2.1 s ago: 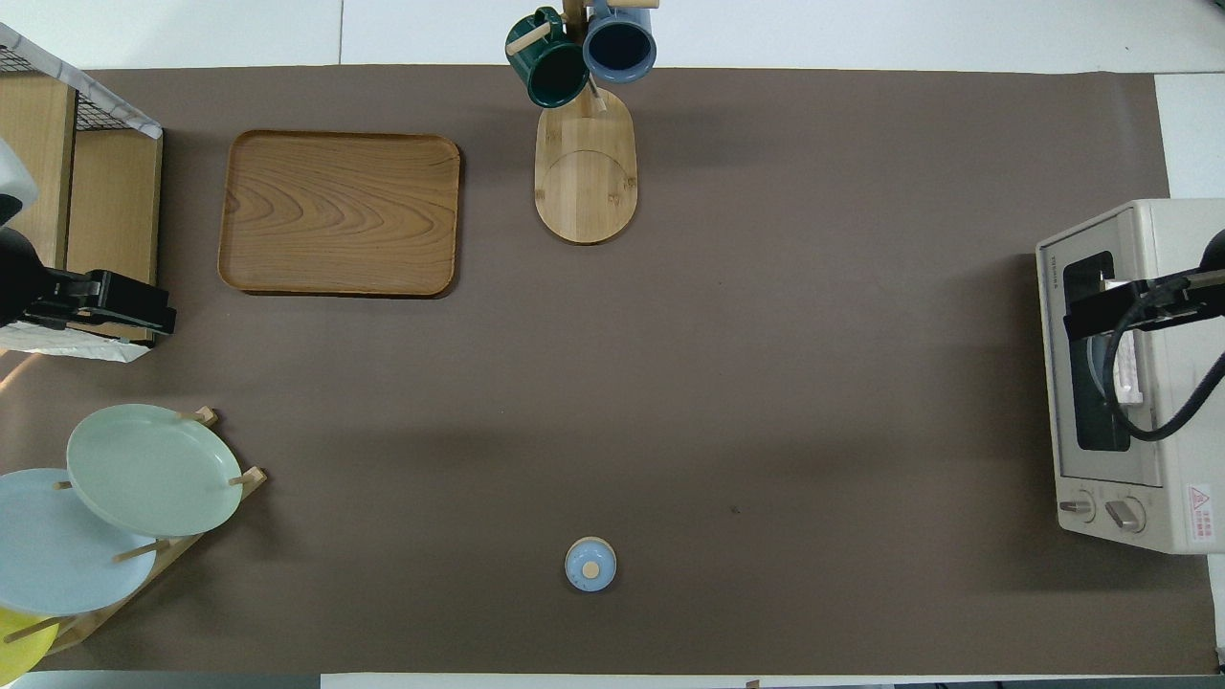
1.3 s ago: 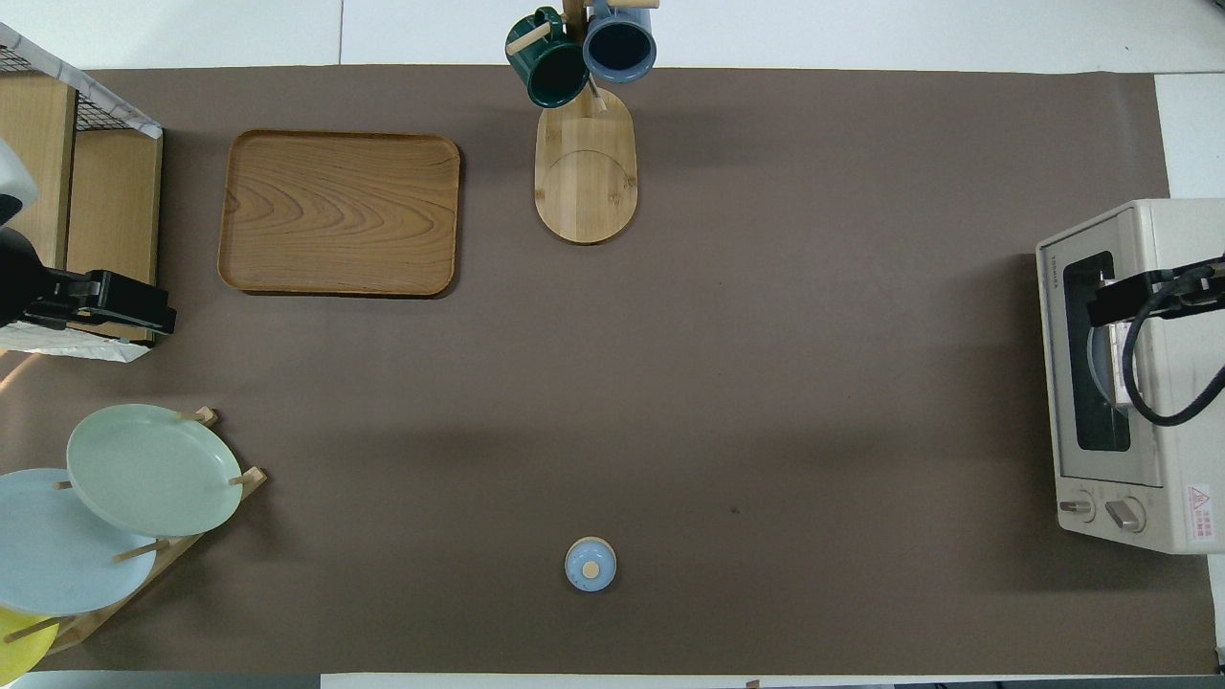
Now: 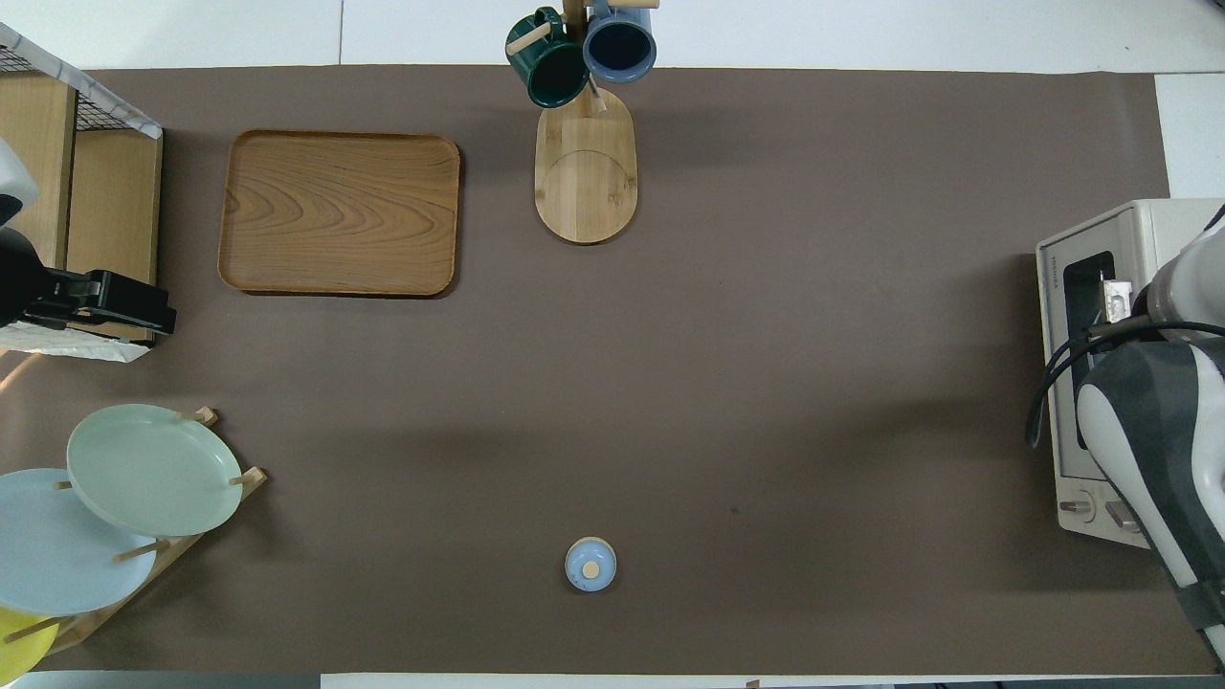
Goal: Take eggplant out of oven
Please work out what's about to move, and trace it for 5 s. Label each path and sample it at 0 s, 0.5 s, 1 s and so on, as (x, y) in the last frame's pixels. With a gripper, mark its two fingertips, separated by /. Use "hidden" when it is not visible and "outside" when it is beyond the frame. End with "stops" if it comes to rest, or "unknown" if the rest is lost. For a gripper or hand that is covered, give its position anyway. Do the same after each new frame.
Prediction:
toaster oven door: (1099, 348) (1075, 348) (1035, 354) (995, 360) stops
light blue plate: hidden hidden hidden (1106, 346) hidden hidden hidden (1074, 348) (800, 352) (732, 370) (610, 402)
dark purple eggplant: hidden hidden hidden hidden hidden hidden hidden hidden (819, 356) (747, 375) (618, 408)
robot's left gripper: (161, 318)/(58, 315) (161, 318)/(58, 315) (161, 318)/(58, 315) (163, 318)/(60, 315) (163, 318)/(60, 315) (163, 319)/(60, 316) (182, 317)/(82, 315) (219, 323)/(127, 320) (235, 325)/(144, 321) stops
robot's right gripper: (1133, 338)/(1132, 338) (1102, 337)/(1101, 337) (954, 336)/(953, 336) (917, 343)/(916, 343) (885, 320)/(884, 320) (992, 341)/(937, 346) (1036, 352)/(984, 357) (1014, 355)/(1009, 357) (834, 344)/(831, 345) (585, 414)/(583, 414) (537, 403)/(534, 403)

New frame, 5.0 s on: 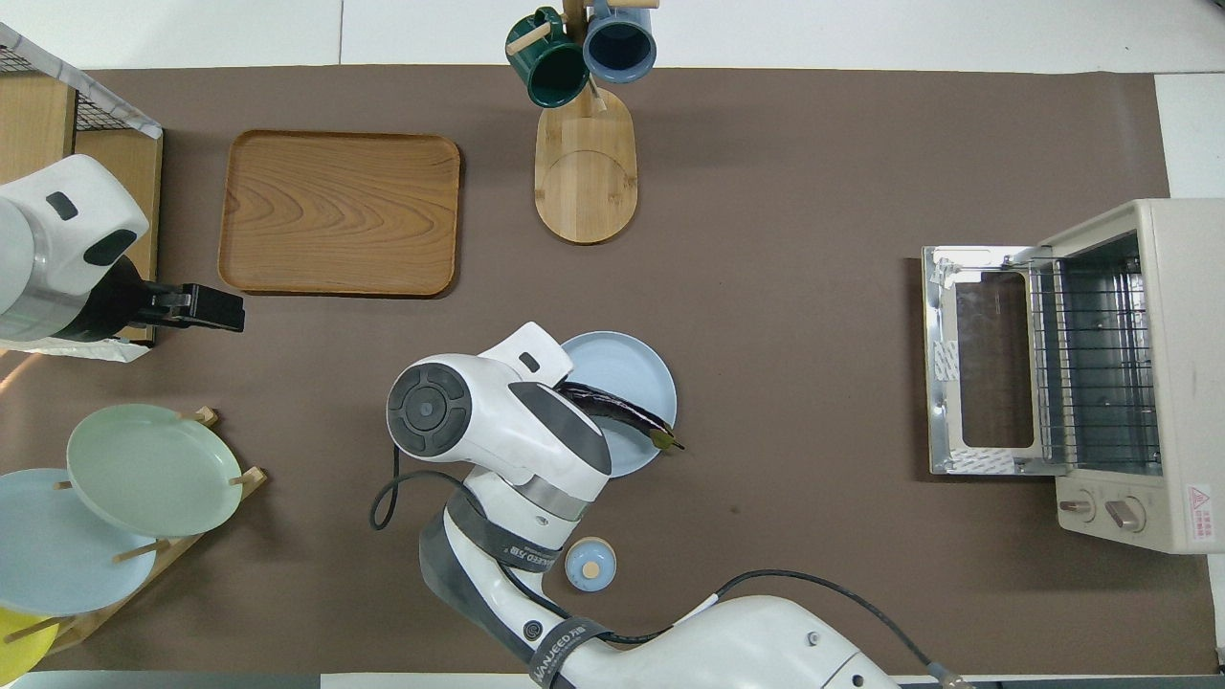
toaster oven door: (995, 360) (995, 360) (995, 360) (995, 360) (998, 358) (1040, 352) (1088, 348) (1099, 348) stops
dark purple eggplant: (612, 410) (593, 395) (591, 394) (591, 394) (591, 394) (591, 394) (591, 394) (594, 390) (556, 352) (493, 297) (368, 250)
robot's left gripper: (232, 316)/(141, 314) (243, 306)/(153, 313) (330, 288)/(250, 323) (499, 283)/(457, 347) (552, 332)/(524, 397) (574, 345)/(560, 414) (589, 346)/(579, 411) (585, 355)/(579, 395) (584, 353)/(579, 378) (493, 265)/(475, 286) (339, 223)/(314, 233)
robot's right gripper: (536, 401)/(532, 401) (574, 375)/(537, 375) (822, 361)/(822, 361) (909, 377)/(908, 377) (919, 377)/(918, 377) (992, 367)/(991, 367) (1123, 362)/(1122, 362) (1157, 354)/(1111, 362) (1161, 339)/(1060, 355) (1131, 334)/(1026, 345) (1130, 318)/(1026, 329)

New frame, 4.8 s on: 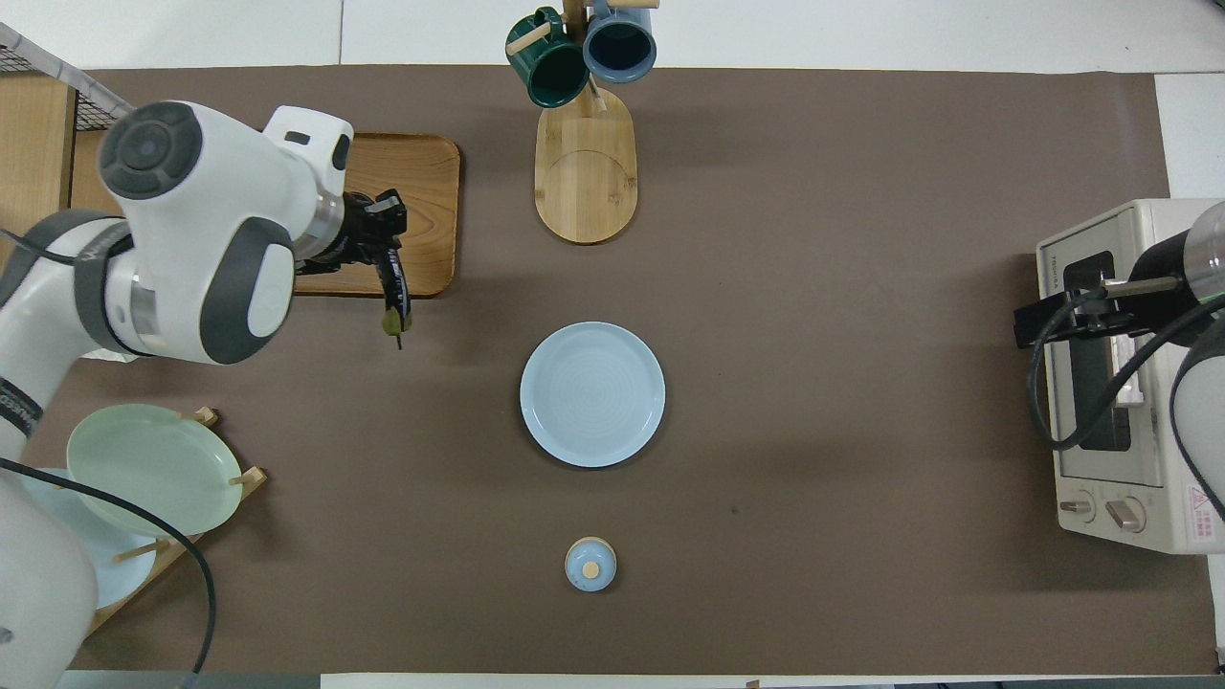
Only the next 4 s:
dark purple eggplant: (389, 268) (346, 232) stops
robot's left gripper: (399, 238)/(376, 253) (348, 207)/(323, 213) (356, 204)/(332, 209) (364, 206)/(320, 213) (307, 177)/(231, 191) (210, 217)/(111, 233) (204, 324)/(102, 340) (196, 330)/(93, 347) (199, 316)/(98, 333)
robot's right gripper: (1129, 325)/(1025, 336) (1136, 316)/(1031, 326) (1144, 310)/(1039, 319) (1153, 310)/(1047, 318) (1165, 304)/(1058, 311) stops

